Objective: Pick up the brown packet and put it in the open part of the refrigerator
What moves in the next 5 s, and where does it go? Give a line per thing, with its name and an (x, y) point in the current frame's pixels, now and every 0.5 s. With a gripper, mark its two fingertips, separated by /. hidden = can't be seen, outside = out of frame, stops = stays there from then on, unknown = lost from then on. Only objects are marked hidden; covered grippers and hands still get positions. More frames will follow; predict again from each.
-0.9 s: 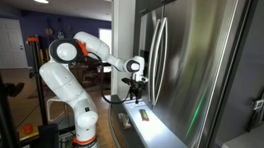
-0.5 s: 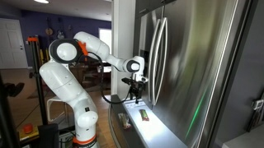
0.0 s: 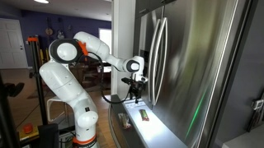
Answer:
gripper: (137, 104)/(132, 100) (134, 104)/(129, 100) (134, 104)/(129, 100) (131, 105)/(127, 101) (125, 110)/(124, 106) (125, 115)/(127, 110) (126, 115)/(128, 110) (130, 114)/(128, 110) (131, 116)/(125, 111) (129, 120)/(121, 116) (129, 123)/(118, 120)

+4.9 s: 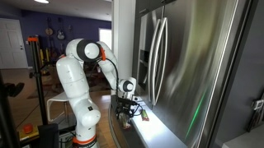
brown snack packet: (125, 121) (125, 121) (126, 121) (128, 118) (131, 116) (134, 114) (136, 114) (140, 120) (144, 135) stops
gripper: (129, 123)/(118, 120) (130, 124)/(121, 123) (128, 125)/(125, 124) (130, 121)/(128, 121) (134, 118)/(132, 117) (135, 117)/(133, 117) (138, 116)/(136, 116) (141, 115)/(139, 116) (145, 113)/(138, 115) (146, 110)/(137, 113) (144, 109)/(135, 108)

